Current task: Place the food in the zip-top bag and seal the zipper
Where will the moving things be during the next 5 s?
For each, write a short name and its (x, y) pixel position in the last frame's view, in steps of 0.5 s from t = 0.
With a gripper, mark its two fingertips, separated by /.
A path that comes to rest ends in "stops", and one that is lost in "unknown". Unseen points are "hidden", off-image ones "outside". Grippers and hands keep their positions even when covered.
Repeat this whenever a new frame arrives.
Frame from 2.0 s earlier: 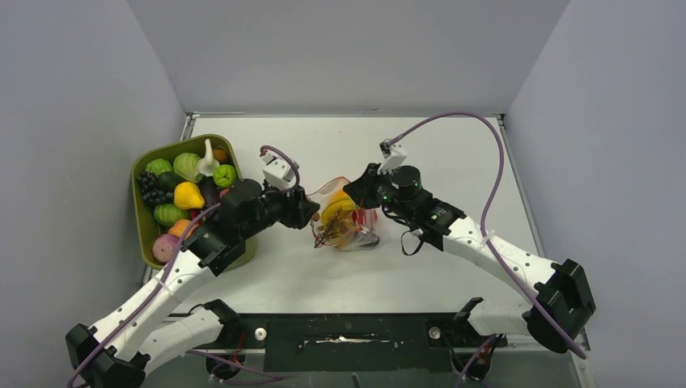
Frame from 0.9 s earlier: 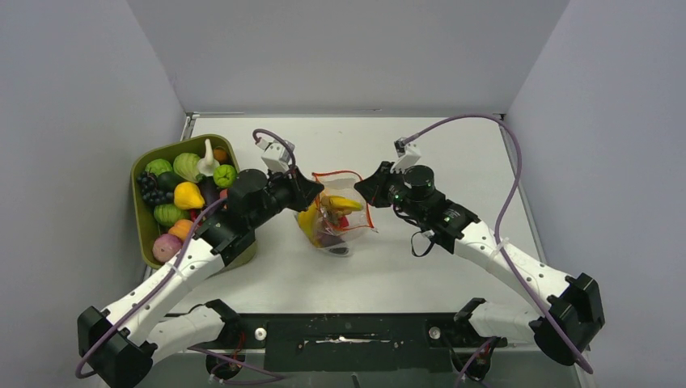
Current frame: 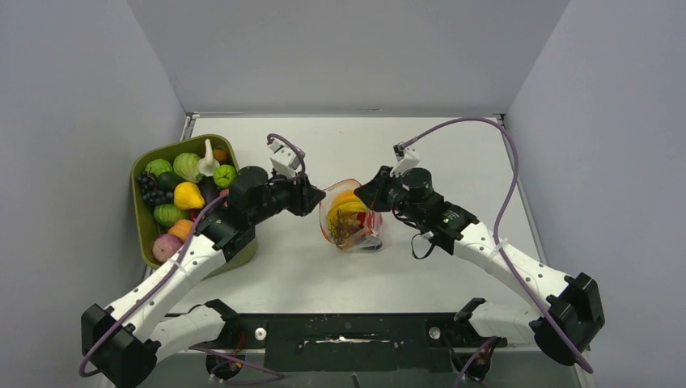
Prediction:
brown fruit cluster on twigs: (344, 227) (346, 227) (347, 226) (349, 226) (350, 226) (350, 224) (345, 222) (343, 221) (343, 217) (344, 213) (343, 209)
robot's left gripper: (317, 188)/(325, 193) (333, 222)/(336, 238) (338, 237)/(338, 253) (341, 239)/(342, 245) (343, 220)/(344, 222) (341, 210)/(343, 211) (327, 194)/(339, 200) (300, 196)/(316, 201) (313, 206)/(326, 210) (321, 189)/(323, 190) (320, 183)/(324, 183)

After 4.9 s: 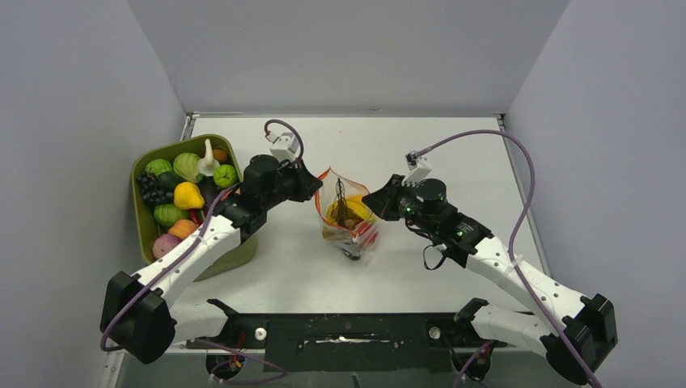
curved green cucumber: hidden hidden hidden hidden hidden hidden hidden hidden (199, 164) (243, 162) (291, 168)
robot's left gripper: (320, 181)/(322, 182) (290, 171)/(312, 175) (222, 170)/(247, 164) (184, 182)/(200, 175) (189, 179)/(205, 172) (194, 178)/(201, 175) (194, 177)/(197, 175) (191, 173)/(194, 172) (185, 162)/(189, 161) (208, 155)/(211, 154) (267, 165)/(270, 166)

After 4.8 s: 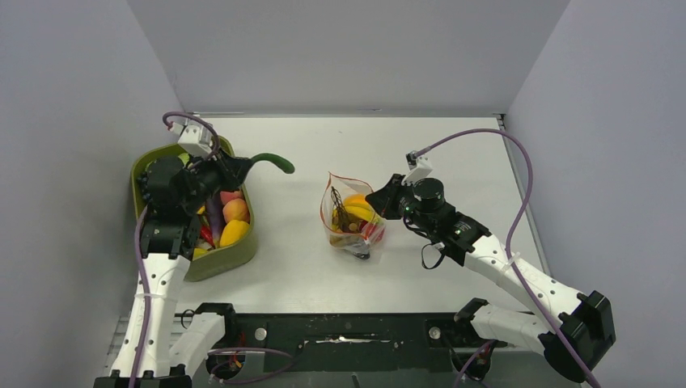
curved green cucumber: (272, 161) (315, 180) (338, 196) (352, 208) (358, 214) (354, 218) (346, 222) stops
robot's left gripper: (249, 159)/(252, 159) (290, 175)/(292, 176) (316, 186)/(317, 188) (336, 192)/(337, 194) (346, 199)/(348, 200) (346, 199)/(348, 204) (339, 190)/(345, 198) (301, 168)/(323, 180) (223, 161)/(256, 157) (192, 172)/(220, 164) (197, 166)/(217, 160)

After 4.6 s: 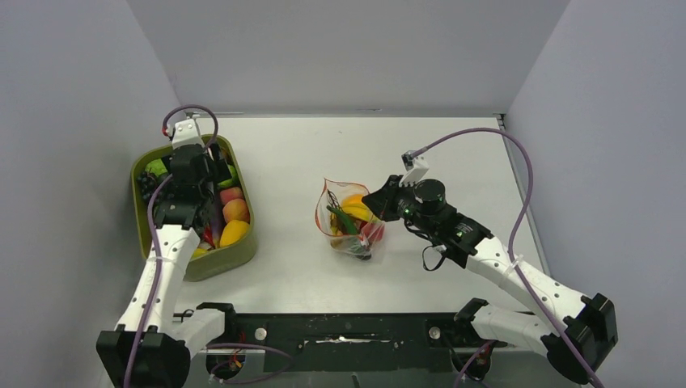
white long-stemmed mushroom: hidden hidden hidden hidden hidden hidden hidden (243, 156) (280, 178) (306, 185) (336, 203)
robot's left gripper: (191, 169)/(217, 162) (199, 165)/(218, 160) (199, 156)/(215, 154) (205, 156)/(216, 155) (206, 156)/(214, 156) (208, 156)/(212, 155) (207, 153)/(211, 152) (227, 148)/(231, 147) (273, 174)/(276, 175) (298, 180)/(300, 182) (333, 198)/(334, 200)

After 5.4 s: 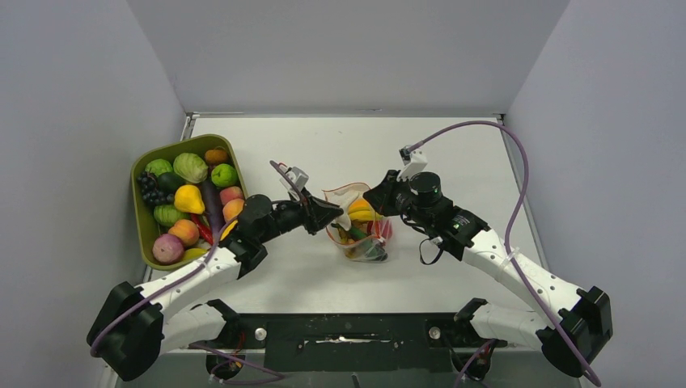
clear zip-top bag with orange zipper: (358, 222) (357, 222) (355, 223) (352, 226) (346, 230) (337, 233) (332, 233) stops
curved green cucumber: (352, 230) (353, 230) (353, 233) (348, 236) (341, 239) (335, 244) (332, 245) (332, 244) (336, 241) stops
white long-stemmed mushroom: (343, 214) (342, 225) (339, 229) (334, 233) (327, 239) (321, 242) (318, 243) (318, 243) (323, 242) (326, 243) (329, 243)
yellow banana bunch: (361, 217) (360, 217) (358, 217) (352, 219) (345, 223) (339, 225) (336, 225) (336, 224) (333, 221) (328, 221) (328, 223)
brown fruit cluster on twigs: (345, 226) (343, 226) (339, 224) (335, 228) (328, 232) (320, 235) (316, 236) (315, 236) (318, 236) stops
robot's left gripper: (341, 207)/(343, 209) (335, 205)/(345, 213) (319, 198)/(328, 213) (311, 199)/(319, 213) (307, 196)/(315, 210) (309, 206)/(310, 208) (301, 205)/(303, 206) (300, 207)/(302, 209) (302, 208)/(304, 209) (292, 204)/(299, 211) (325, 184)/(332, 211)
robot's right gripper: (365, 195)/(367, 195) (363, 194)/(365, 194) (357, 196)/(359, 196) (346, 203)/(348, 202) (337, 209)/(339, 207) (335, 222)/(344, 210) (346, 258)/(352, 238) (349, 265)/(354, 244) (358, 245)/(359, 241) (363, 239)/(364, 235) (364, 231)/(366, 226)

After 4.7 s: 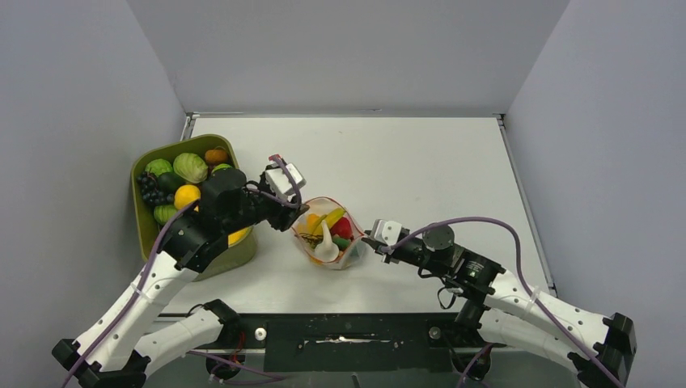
curved green cucumber: (337, 241) (340, 240) (349, 250) stops
robot's left gripper: (298, 190)/(309, 206) (344, 193)/(346, 222) (367, 217)/(362, 245) (364, 215)/(362, 241) (360, 228)/(360, 231) (358, 229)/(358, 232) (358, 231)/(358, 234) (357, 224)/(356, 241) (362, 222)/(360, 238) (365, 230)/(364, 233) (365, 229)/(365, 232)

